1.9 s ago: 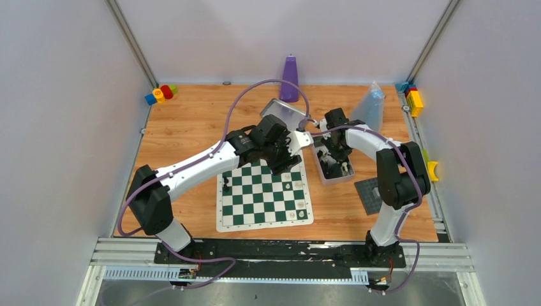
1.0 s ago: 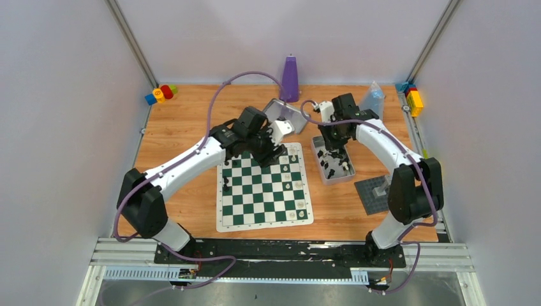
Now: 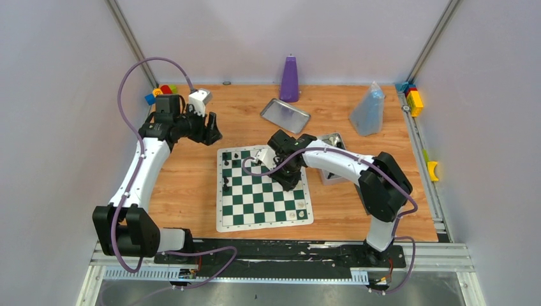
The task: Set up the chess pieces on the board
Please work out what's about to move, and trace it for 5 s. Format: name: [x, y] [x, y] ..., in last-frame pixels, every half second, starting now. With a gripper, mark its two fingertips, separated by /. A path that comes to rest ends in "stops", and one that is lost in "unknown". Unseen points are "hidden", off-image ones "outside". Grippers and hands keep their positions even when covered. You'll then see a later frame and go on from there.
white chess piece: hidden hidden hidden hidden hidden hidden [345, 166] [344, 167] [342, 170] hidden [305, 140]
robot's left gripper: [209, 131]/[222, 136] [210, 131]/[223, 136] [210, 131]/[223, 136] [210, 131]/[223, 136] [211, 131]/[223, 136] [215, 133]/[226, 139] [216, 135]/[228, 141] [217, 135]/[229, 141] [218, 135]/[229, 141] [219, 135]/[229, 141] [230, 136]/[240, 144]
robot's right gripper: [287, 189]/[288, 188] [289, 195]/[290, 194] [288, 195]/[289, 193] [288, 198]/[291, 190] [306, 161]/[312, 153] [332, 153]/[340, 149] [336, 165]/[345, 160] [338, 171]/[346, 166] [339, 170]/[343, 168] [332, 161]/[335, 159] [311, 145]/[314, 143]

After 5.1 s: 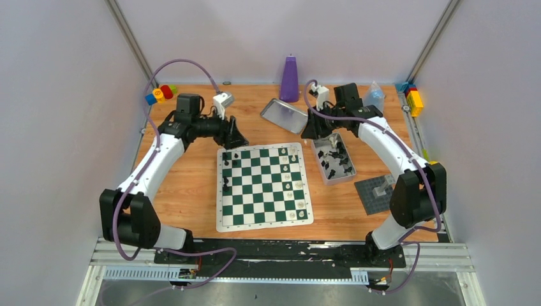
white chess piece: [305, 140] [288, 129] [291, 121] [293, 116] [294, 113] [294, 113] [294, 114] [297, 117] [299, 119] stops
robot's left gripper: [240, 135]/[248, 143] [274, 123]/[279, 127] [281, 118]/[284, 118] [289, 116]/[290, 116] [294, 119]/[295, 118] [295, 116]/[296, 115] [296, 116]/[297, 116] [297, 120]/[297, 120] [299, 122]/[299, 122] stops
robot's right gripper: [303, 136]/[305, 134] [287, 122]/[289, 122] [290, 114]/[292, 115] [293, 109]/[294, 110] [294, 107]/[295, 108] [294, 108]/[295, 109] [294, 109]/[295, 110] [296, 112]/[297, 113] [299, 115]/[301, 115] stops

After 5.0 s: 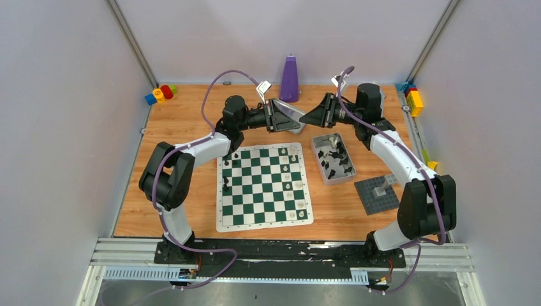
white chess piece: [300, 123] [301, 123] [301, 123] [302, 122] [303, 121] [303, 121] [304, 123] hidden hidden hidden [250, 186]
robot's left gripper: [298, 124]/[299, 124] [298, 123]/[298, 123] [298, 122]/[299, 121] [299, 123]/[300, 122] [301, 124]/[302, 123] [303, 123]/[304, 122] [304, 124]/[304, 123] [301, 126]/[301, 126] [282, 147]/[282, 147] [255, 180]/[255, 181] [247, 186]/[247, 187]
robot's right gripper: [301, 118]/[302, 119] [302, 119]/[304, 119] [302, 119]/[304, 119] [303, 118]/[305, 118] [303, 116]/[305, 117] [304, 115]/[305, 116] [304, 116]/[306, 117] [306, 123]/[310, 123] [331, 120]/[337, 117] [341, 128]/[349, 125] [341, 131]/[349, 128]

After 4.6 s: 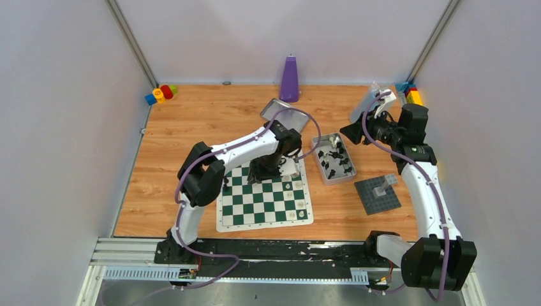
white chess piece: hidden [250, 187] [251, 190] [251, 191] [252, 191] [252, 191] [252, 191] [261, 175] [275, 167] [286, 165] [291, 166]
robot's left gripper: [250, 183]/[250, 184] [248, 186]/[248, 188] [249, 185]/[250, 192] [252, 181]/[255, 193] [249, 187]/[253, 197] [250, 188]/[253, 195] [250, 191]/[252, 193] [258, 179]/[258, 179] [278, 163]/[278, 163] [287, 165]/[287, 165] [294, 165]/[294, 166]

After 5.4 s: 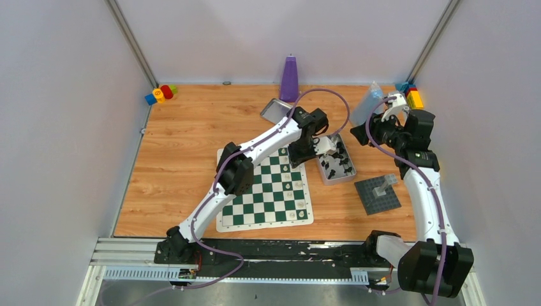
tall white chess piece: [333, 163] [333, 163] [333, 163] [333, 163] [333, 163] [333, 163] [336, 162] [338, 165] [339, 167] [338, 164] [332, 149]
robot's left gripper: [295, 167]/[295, 168] [296, 168]/[297, 169] [295, 166]/[296, 170] [293, 159]/[296, 170] [284, 142]/[288, 157] [263, 141]/[268, 156] [261, 143]/[267, 158] [261, 144]/[267, 158] [261, 144]/[267, 158] [261, 143]/[267, 158] [259, 134]/[268, 147]
robot's right gripper: [351, 129]/[360, 127] [352, 129]/[361, 127] [353, 129]/[361, 127] [352, 129]/[362, 127] [349, 130]/[358, 128] [326, 145]/[333, 142] [324, 152]/[331, 148] [324, 157]/[329, 153] [324, 156]/[328, 152] [326, 154]/[329, 151] [330, 143]/[333, 141]

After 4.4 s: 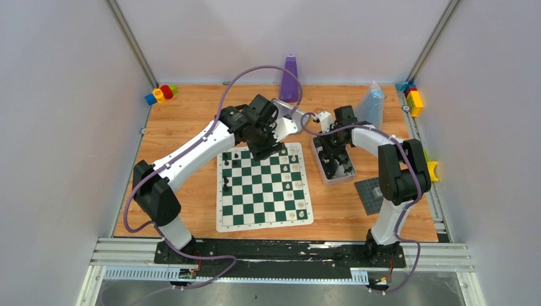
tall white chess piece: [339, 167] [335, 151] [316, 142] [304, 138] [302, 136] [302, 135] [302, 135] [302, 136] [300, 140] [300, 166] [298, 176]
robot's left gripper: [261, 143]/[267, 158] [259, 136]/[267, 149] [279, 124]/[288, 132] [295, 125]/[300, 127] [297, 130]/[301, 130] [300, 130]/[302, 129] [300, 131]/[302, 131] [301, 131]/[301, 131] [299, 135]/[299, 135] [299, 162]/[299, 162] [306, 178]/[306, 178]
robot's right gripper: [325, 154]/[328, 152] [331, 144]/[334, 141] [313, 141]/[315, 137] [304, 141]/[306, 138] [303, 139]/[304, 136] [301, 140]/[303, 136] [301, 139]/[303, 136] [301, 139]/[303, 135] [302, 141]/[309, 131] [327, 131]/[337, 124] [341, 128]/[352, 123]

